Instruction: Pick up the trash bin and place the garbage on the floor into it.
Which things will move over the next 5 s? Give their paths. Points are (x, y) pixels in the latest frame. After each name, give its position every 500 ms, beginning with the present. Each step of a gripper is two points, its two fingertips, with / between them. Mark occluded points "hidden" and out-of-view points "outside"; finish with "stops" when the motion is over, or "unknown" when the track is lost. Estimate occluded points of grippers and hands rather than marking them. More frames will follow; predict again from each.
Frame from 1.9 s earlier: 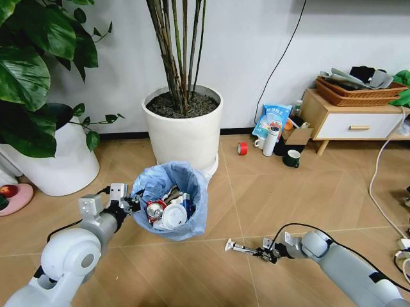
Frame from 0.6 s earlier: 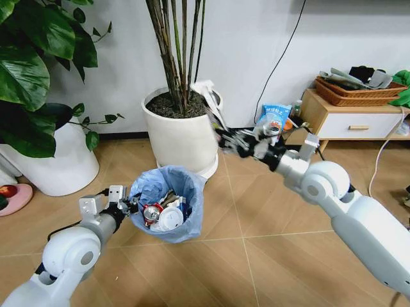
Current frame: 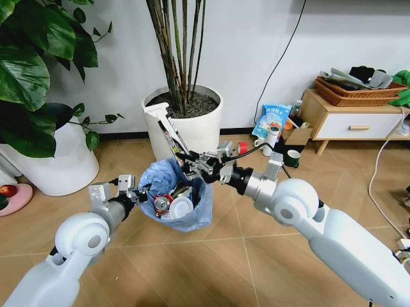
trash bin with blue liner: (176, 195) (174, 194) (169, 195) stops
long white and black carton: (172, 141) (167, 191) (162, 194) stops
robot's left gripper: (150, 186)/(150, 186) (148, 184)/(148, 184) (142, 187)/(142, 187) (138, 187)/(138, 187) stops
robot's right gripper: (181, 155)/(180, 156) (186, 158)/(175, 170) (224, 141)/(203, 153) (272, 150)/(247, 158) (279, 166)/(253, 173) (282, 169)/(256, 175) (282, 169)/(255, 176) (281, 170)/(255, 178) stops

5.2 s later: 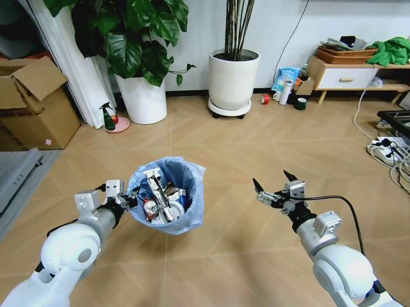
trash bin with blue liner: (167, 196) (166, 196) (166, 196) (166, 197) (154, 209) (154, 213) (153, 214) (153, 215) stops
long white and black carton: (159, 195) (159, 196) (159, 196) (160, 197) (146, 207) (146, 210) (146, 212) stops
robot's left gripper: (139, 189)/(139, 189) (139, 189)/(139, 189) (139, 189)/(139, 189) (139, 191)/(139, 191) (126, 207)/(126, 207) (125, 213)/(125, 213) (128, 213)/(128, 213) (125, 214)/(128, 214) (120, 212)/(136, 208) (104, 198)/(128, 191) (95, 195)/(125, 193)
robot's right gripper: (282, 172)/(256, 180) (283, 172)/(257, 179) (282, 172)/(256, 179) (282, 173)/(256, 180) (283, 171)/(257, 178) (286, 172)/(260, 179) (288, 173)/(262, 179) (289, 172)/(263, 179) (290, 171)/(263, 178) (293, 169)/(265, 175) (297, 170)/(270, 176)

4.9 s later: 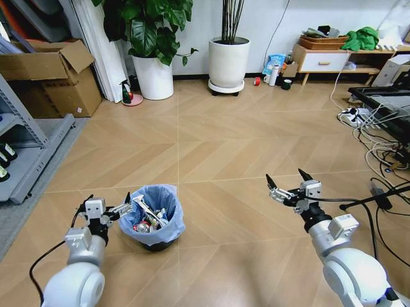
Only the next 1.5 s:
robot's left gripper: (97, 195)/(126, 193) (85, 197)/(120, 194) (96, 203)/(130, 201) (96, 202)/(130, 200)
robot's right gripper: (297, 170)/(269, 176) (315, 171)/(285, 174) (344, 184)/(310, 186) (343, 180)/(309, 181)

